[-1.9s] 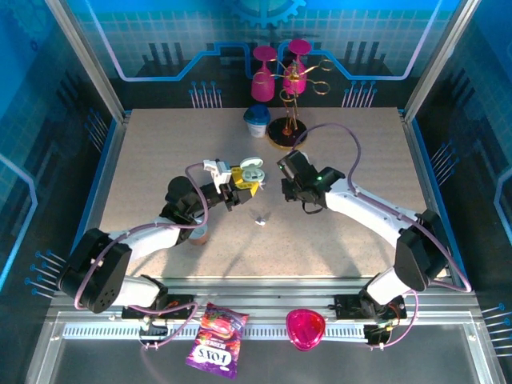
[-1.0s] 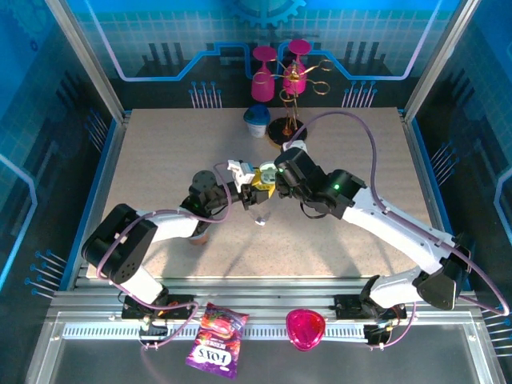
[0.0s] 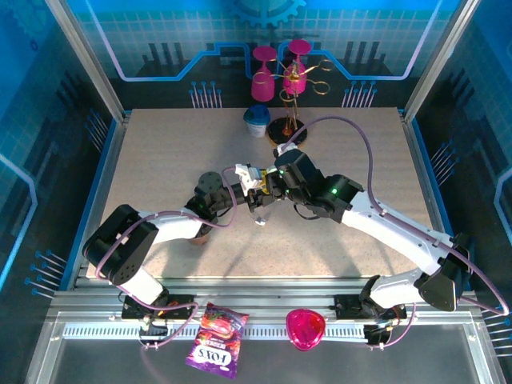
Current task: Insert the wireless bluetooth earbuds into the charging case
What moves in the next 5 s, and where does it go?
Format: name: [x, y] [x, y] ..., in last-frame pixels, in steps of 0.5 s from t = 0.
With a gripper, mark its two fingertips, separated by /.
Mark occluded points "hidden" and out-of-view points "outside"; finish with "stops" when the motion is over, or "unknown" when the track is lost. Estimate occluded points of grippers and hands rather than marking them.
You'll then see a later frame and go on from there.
mint green charging case: [272, 175] [273, 175] [273, 174] [277, 173] [279, 182] [278, 181] [277, 179] [276, 177] [276, 175] [287, 176] [316, 185]
robot's left gripper: [277, 177]/[281, 188] [276, 177]/[281, 187] [276, 177]/[280, 186] [276, 176]/[281, 185] [280, 183]/[282, 193] [279, 182]/[282, 192] [278, 178]/[281, 188] [278, 174]/[281, 184] [277, 171]/[280, 182] [272, 169]/[279, 193] [272, 192]/[282, 218]
robot's right gripper: [271, 179]/[276, 178] [272, 179]/[277, 178] [270, 179]/[278, 178] [275, 179]/[292, 175] [290, 160]/[308, 159] [289, 170]/[307, 168] [288, 183]/[305, 183] [278, 181]/[283, 188] [275, 175]/[275, 179] [286, 177]/[287, 180] [316, 185]/[320, 188]

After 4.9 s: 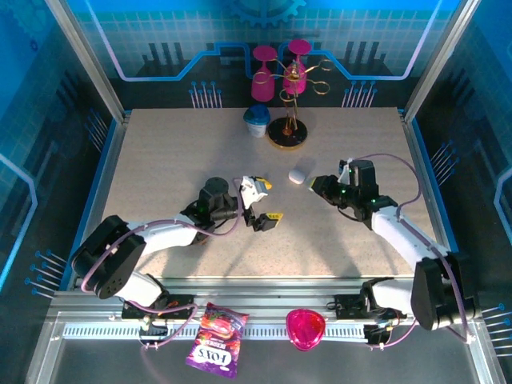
mint green charging case: [315, 185] [322, 187] [328, 188] hidden hidden hidden hidden hidden hidden [330, 190] [330, 190]
white charging case: hidden hidden hidden [214, 194] [214, 194] hidden hidden hidden [236, 181] [266, 183] [274, 188]
robot's left gripper: [271, 188]/[282, 214] [276, 201]/[284, 229] [269, 194]/[281, 219] [227, 168]/[249, 184] [206, 180]/[226, 196] [202, 191]/[216, 203] [205, 194]/[215, 204] [208, 195]/[216, 202] [227, 180]/[234, 188] [257, 182]/[261, 193] [266, 184]/[270, 196]
robot's right gripper: [313, 185]/[317, 188] [319, 187]/[324, 191] [328, 181]/[342, 190] [308, 177]/[331, 179] [283, 192]/[306, 184] [284, 192]/[307, 183] [284, 192]/[307, 183] [284, 192]/[307, 184] [283, 186]/[301, 186] [277, 184]/[287, 187] [275, 185]/[278, 186]

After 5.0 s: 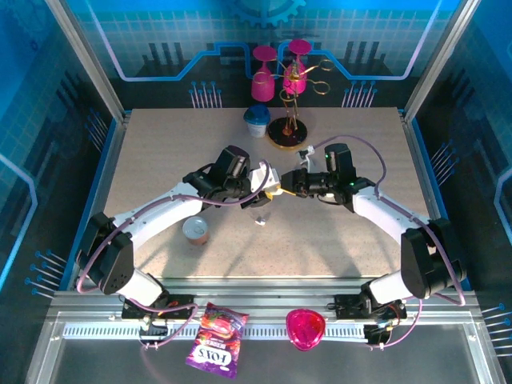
white charging case: [274, 188] [286, 173] [293, 174] [292, 178] [288, 184] [287, 183] [286, 183] [286, 183] [286, 182] [284, 186] [273, 181]
robot's left gripper: [266, 184]/[270, 196] [264, 175]/[278, 200] [282, 174]/[288, 196] [289, 181]/[287, 197] [289, 183]/[287, 193] [288, 183]/[287, 191] [288, 182]/[287, 191] [288, 184]/[287, 189] [288, 183]/[287, 188] [286, 189]/[286, 194] [264, 177]/[265, 182]
robot's right gripper: [275, 185]/[278, 186] [285, 174]/[287, 173] [298, 175]/[299, 172] [298, 179]/[298, 175] [294, 185]/[294, 181] [293, 187]/[293, 183] [292, 182]/[292, 178] [292, 185]/[292, 182] [291, 184]/[295, 173] [291, 176]/[301, 162] [298, 168]/[314, 160]

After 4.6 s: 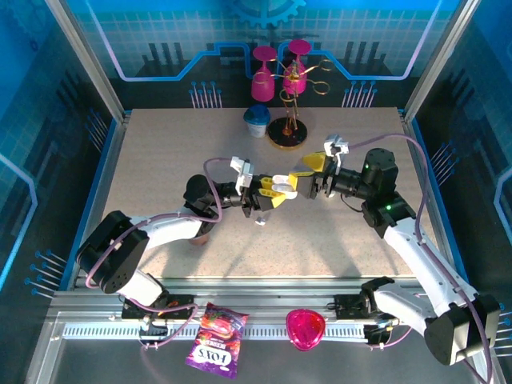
white charging case: [283, 186] [270, 180] [257, 173] [246, 167] [246, 168] [246, 168] [247, 168] [247, 168] [247, 168] [249, 170] [251, 172]
robot's left gripper: [286, 189]/[285, 194] [260, 174]/[262, 179] [251, 169]/[254, 175] [247, 168]/[250, 173] [248, 169]/[250, 175] [248, 169]/[250, 175] [248, 169]/[251, 175] [248, 170]/[251, 176] [248, 170]/[251, 176] [249, 170]/[251, 176] [252, 174]/[255, 179]
robot's right gripper: [291, 175]/[303, 160] [297, 168]/[312, 163] [273, 183]/[290, 183] [262, 205]/[274, 204] [258, 186]/[271, 184] [259, 186]/[272, 184] [258, 186]/[267, 183] [259, 187]/[266, 185] [260, 186]/[265, 185] [266, 187]/[272, 185] [260, 180]/[272, 177]

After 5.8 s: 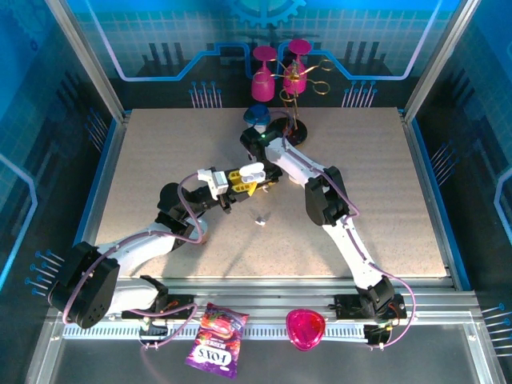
white charging case: [253, 173] [253, 173] [254, 174] [254, 174] [258, 173] [267, 170] [268, 165] [273, 164] [273, 164] hidden hidden
white earbud: [266, 188] [265, 189] [265, 189] [269, 192] [284, 188] hidden hidden hidden hidden hidden hidden
robot's left gripper: [253, 175]/[256, 181] [253, 175]/[256, 181] [254, 175]/[257, 181] [254, 176]/[257, 181] [257, 176]/[260, 181] [268, 175]/[271, 179] [269, 169]/[273, 173] [275, 168]/[279, 171] [278, 166]/[281, 170] stops
robot's right gripper: [260, 188]/[268, 186] [261, 189]/[267, 187] [261, 190]/[267, 187] [264, 192]/[269, 190] [282, 184]/[289, 184] [295, 171]/[302, 171] [293, 156]/[300, 156] [277, 157]/[284, 155] [270, 156]/[278, 154] [268, 156]/[275, 154] [266, 158]/[274, 156]

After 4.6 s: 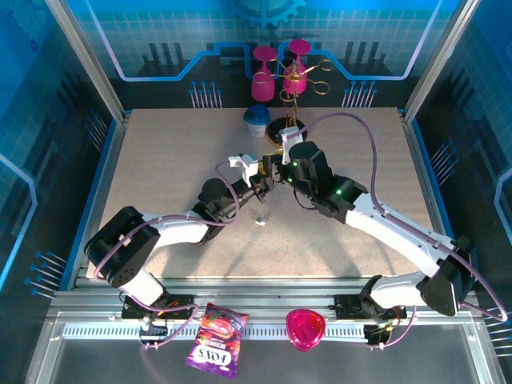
white charging case: hidden hidden [273, 161] [270, 160] [263, 158] [252, 155] stops
white earbud: hidden hidden hidden [266, 164] [260, 163] [250, 161] stops
robot's left gripper: [277, 163]/[281, 167] [277, 164]/[280, 167] [276, 163]/[280, 166] [275, 164]/[279, 168] [256, 159]/[259, 162] stops
robot's right gripper: [267, 157]/[274, 155] [267, 158]/[274, 156] [264, 159]/[277, 156] [267, 158]/[293, 152] [295, 174]/[320, 174] [270, 210]/[288, 219] [254, 220]/[266, 227] [252, 218]/[262, 223] [249, 210]/[260, 212] [242, 211]/[253, 211] [251, 217]/[261, 216]

